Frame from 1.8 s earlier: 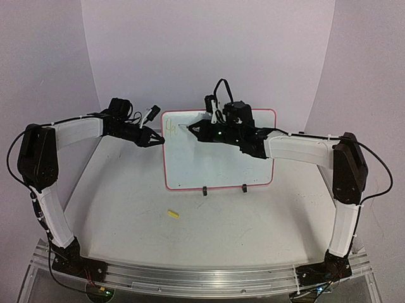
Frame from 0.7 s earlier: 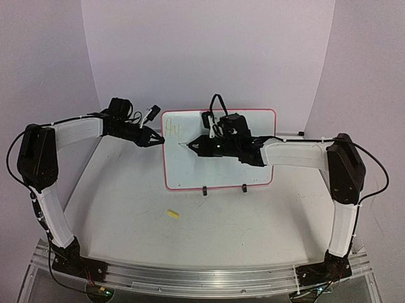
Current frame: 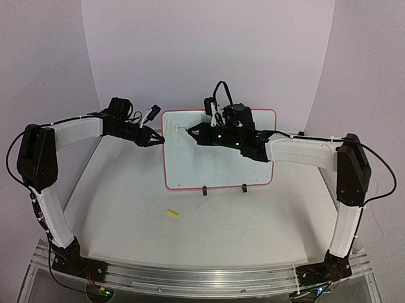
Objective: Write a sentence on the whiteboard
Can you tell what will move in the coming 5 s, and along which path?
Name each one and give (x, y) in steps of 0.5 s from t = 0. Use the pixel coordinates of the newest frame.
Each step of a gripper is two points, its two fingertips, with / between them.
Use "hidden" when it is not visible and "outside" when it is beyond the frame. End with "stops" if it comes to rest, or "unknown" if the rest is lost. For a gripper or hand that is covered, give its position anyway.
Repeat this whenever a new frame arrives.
white marker with yellow ink: (187, 130) (187, 129) (189, 132) (188, 135) (188, 136) (190, 132) (193, 130) (194, 138) (192, 142) (193, 132) (192, 130)
right gripper: (187, 132)/(188, 129) (187, 130)/(188, 128) (189, 133)/(190, 131) (189, 136)/(189, 133) (188, 138)/(189, 135) (191, 134)/(191, 131) (193, 132)/(193, 129) (194, 139)/(195, 137) (193, 144)/(193, 142) (193, 134)/(194, 131) (192, 132)/(193, 130)

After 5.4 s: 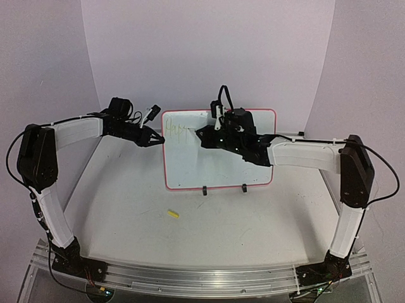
white marker with yellow ink: (196, 131) (196, 133) (193, 135) (194, 134) (197, 133) (200, 133) (199, 134) (200, 136) (200, 138) (199, 131) (199, 127)
right gripper: (196, 133)/(196, 130) (197, 135)/(197, 132) (194, 137)/(194, 135) (195, 136)/(195, 134) (197, 134)/(198, 132) (200, 135)/(201, 132) (200, 136)/(200, 134) (200, 137)/(200, 134) (200, 140)/(200, 137) (200, 133)/(201, 130) (199, 128)/(199, 126)

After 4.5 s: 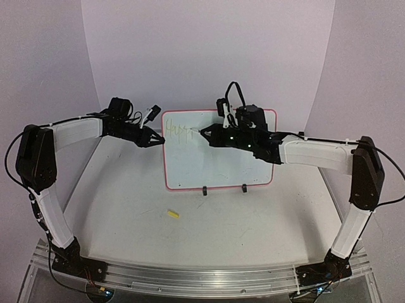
white marker with yellow ink: (199, 131) (199, 127) (200, 130) (202, 131) (202, 132) (203, 134) (203, 138) (203, 138) (203, 134) (206, 134) (207, 138)
right gripper: (200, 133)/(201, 130) (199, 128)/(199, 126) (201, 132)/(201, 129) (202, 133)/(203, 130) (203, 134)/(203, 132) (204, 136)/(204, 134) (204, 140)/(204, 137) (203, 139)/(204, 137) (203, 136)/(204, 133) (206, 135)/(206, 132) (207, 140)/(207, 137)

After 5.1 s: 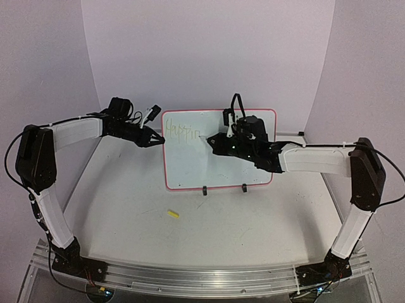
white marker with yellow ink: (207, 139) (209, 142) (209, 137) (210, 136) (211, 136) (213, 135) (212, 135) (211, 139) (214, 141) (218, 136) (218, 133)
right gripper: (207, 141)/(207, 138) (209, 144)/(209, 142) (209, 139)/(210, 137) (210, 138)/(211, 135) (212, 138)/(212, 136) (213, 137)/(213, 135) (212, 137)/(212, 134) (211, 141)/(211, 138) (214, 143)/(214, 141) (218, 138)/(219, 135) (218, 135)/(219, 133)

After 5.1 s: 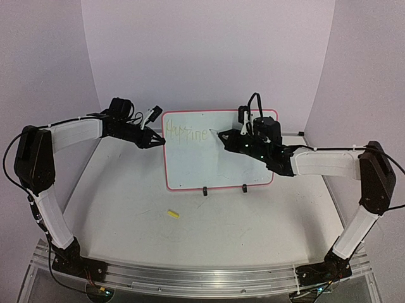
white marker with yellow ink: (218, 133) (217, 136) (221, 137) (221, 141) (220, 141) (224, 130) (226, 132) (224, 131) (223, 133) (225, 135) (226, 137)
right gripper: (218, 135)/(218, 133) (217, 138)/(218, 135) (221, 139)/(221, 136) (221, 142)/(222, 140) (220, 143)/(221, 140) (224, 132)/(224, 130) (226, 134)/(226, 131) (224, 133)/(225, 131) (223, 134)/(224, 132) (225, 137)/(225, 134) (226, 139)/(227, 136)

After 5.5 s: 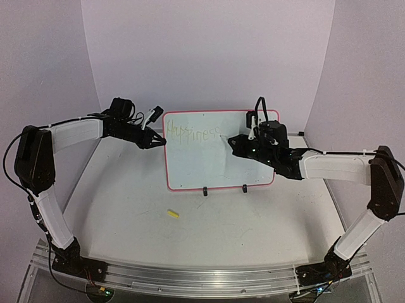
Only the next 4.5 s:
white marker with yellow ink: (228, 139) (228, 137) (229, 135) (230, 134) (240, 136) (240, 136) (242, 134) (242, 139) (243, 136) (242, 130)
right gripper: (228, 141)/(228, 138) (228, 139)/(229, 136) (229, 137)/(229, 135) (230, 135)/(230, 133) (241, 137)/(242, 134) (241, 138)/(241, 135) (242, 136)/(242, 134) (242, 140)/(242, 138) (242, 138)/(243, 135) (242, 132)/(243, 129)

